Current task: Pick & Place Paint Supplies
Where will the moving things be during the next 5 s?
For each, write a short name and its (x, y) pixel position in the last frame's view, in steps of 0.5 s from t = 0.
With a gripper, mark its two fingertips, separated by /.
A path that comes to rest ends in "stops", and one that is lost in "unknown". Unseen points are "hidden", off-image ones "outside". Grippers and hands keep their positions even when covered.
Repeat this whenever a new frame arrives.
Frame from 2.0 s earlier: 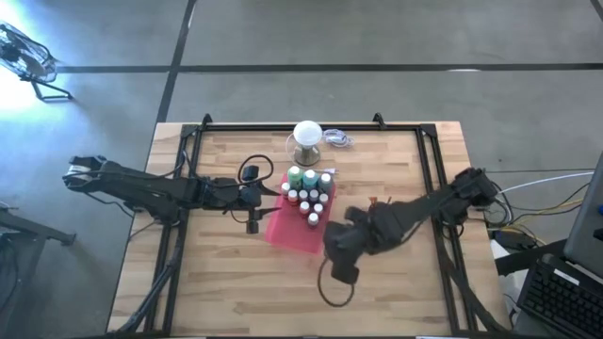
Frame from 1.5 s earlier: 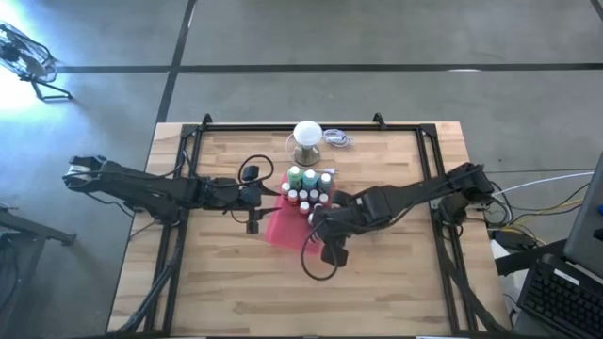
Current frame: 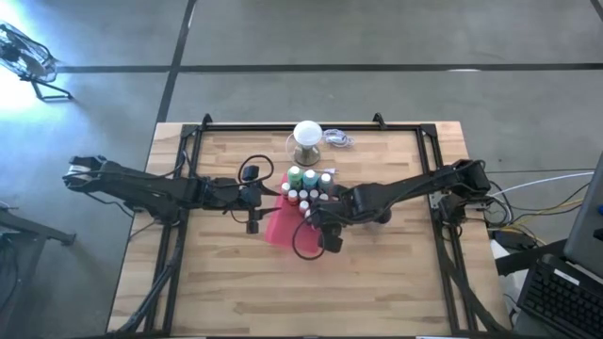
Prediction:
pink paint bottle with white cap: (316, 225) (316, 224) (316, 224) (316, 225) (302, 237) (303, 236) (302, 237) hidden hidden hidden hidden
robot's left gripper: (280, 195)/(281, 207) (280, 194)/(281, 207) (281, 194)/(281, 207) (281, 194)/(281, 207) (281, 194)/(281, 207) (280, 196)/(280, 209) (281, 195)/(281, 208) (283, 193)/(283, 206) (273, 191)/(272, 204) stops
robot's right gripper: (323, 225)/(325, 219) (323, 224)/(325, 217) (323, 222)/(325, 215) (321, 225)/(324, 217) (320, 225)/(324, 213) (326, 231)/(328, 220) (320, 228)/(319, 220) (307, 225)/(303, 217) (305, 236)/(297, 225) (306, 241)/(299, 233) (310, 240)/(304, 235)

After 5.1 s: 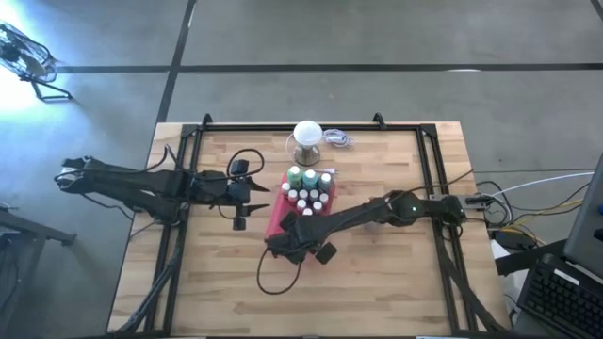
robot's left gripper: (270, 191)/(269, 204) (270, 191)/(269, 204) (270, 191)/(269, 204) (270, 191)/(269, 204) (270, 191)/(269, 204) (270, 191)/(269, 204) (270, 191)/(270, 204) (271, 191)/(270, 204) (275, 191)/(275, 204) (288, 190)/(288, 204) (307, 199)/(305, 213)
robot's right gripper: (310, 240)/(305, 235) (308, 240)/(304, 236) (306, 239)/(303, 237) (311, 243)/(305, 237) (312, 243)/(305, 237) (310, 242)/(306, 238) (310, 242)/(306, 237) (309, 243)/(306, 237) (311, 239)/(309, 232) (309, 233)/(308, 226) (322, 224)/(321, 216)

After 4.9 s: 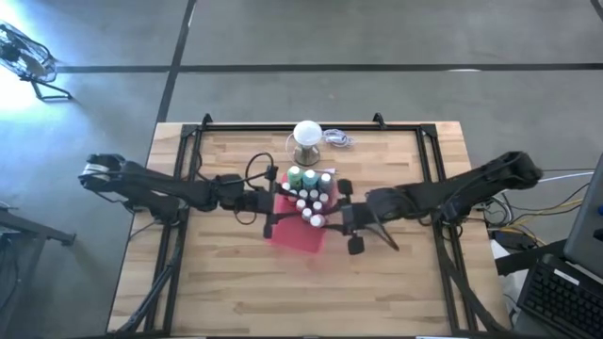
pink paint bottle with white cap: (318, 221) (323, 220) (323, 217) (322, 216) (319, 215) (316, 212) (306, 208) (292, 210) stops
robot's left gripper: (304, 198)/(303, 212) (322, 204)/(320, 218) (323, 209)/(320, 223) (325, 209)/(323, 223) (329, 211)/(327, 224) (328, 212)/(326, 222) (311, 199)/(311, 209) (296, 208)/(296, 217) stops
robot's right gripper: (318, 225)/(317, 217) (325, 220)/(325, 213) (324, 218)/(324, 211) (324, 218)/(323, 211) (324, 219)/(324, 211) (324, 220)/(324, 211) (327, 220)/(327, 204) (342, 199)/(342, 183) (379, 178)/(380, 167) (389, 179)/(389, 177) (388, 180)/(388, 179)

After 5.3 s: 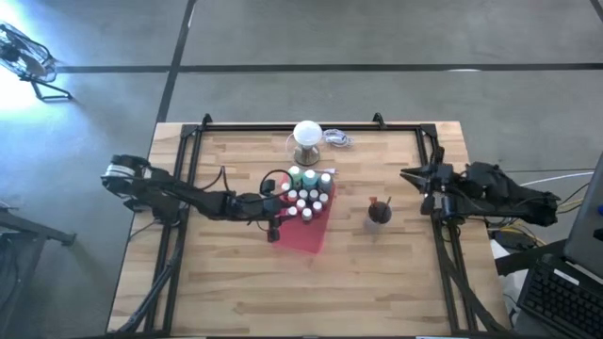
robot's left gripper: (295, 207)/(296, 215) (294, 200)/(295, 207) (291, 197)/(292, 204) (290, 196)/(293, 206) (290, 192)/(292, 204) (267, 188)/(267, 202) (248, 182)/(248, 196) (246, 181)/(246, 195) (234, 203)/(229, 216) (241, 210)/(238, 223) (242, 210)/(238, 223)
robot's right gripper: (398, 175)/(398, 172) (395, 181)/(396, 176) (393, 184)/(395, 175) (393, 185)/(395, 174) stops

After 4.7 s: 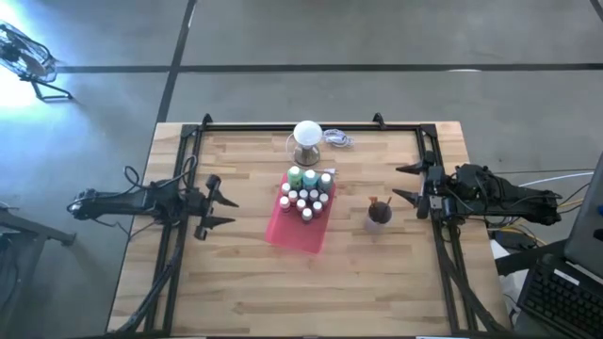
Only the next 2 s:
robot's right gripper: (392, 190)/(395, 170) (389, 187)/(392, 169) (381, 195)/(383, 181) stops

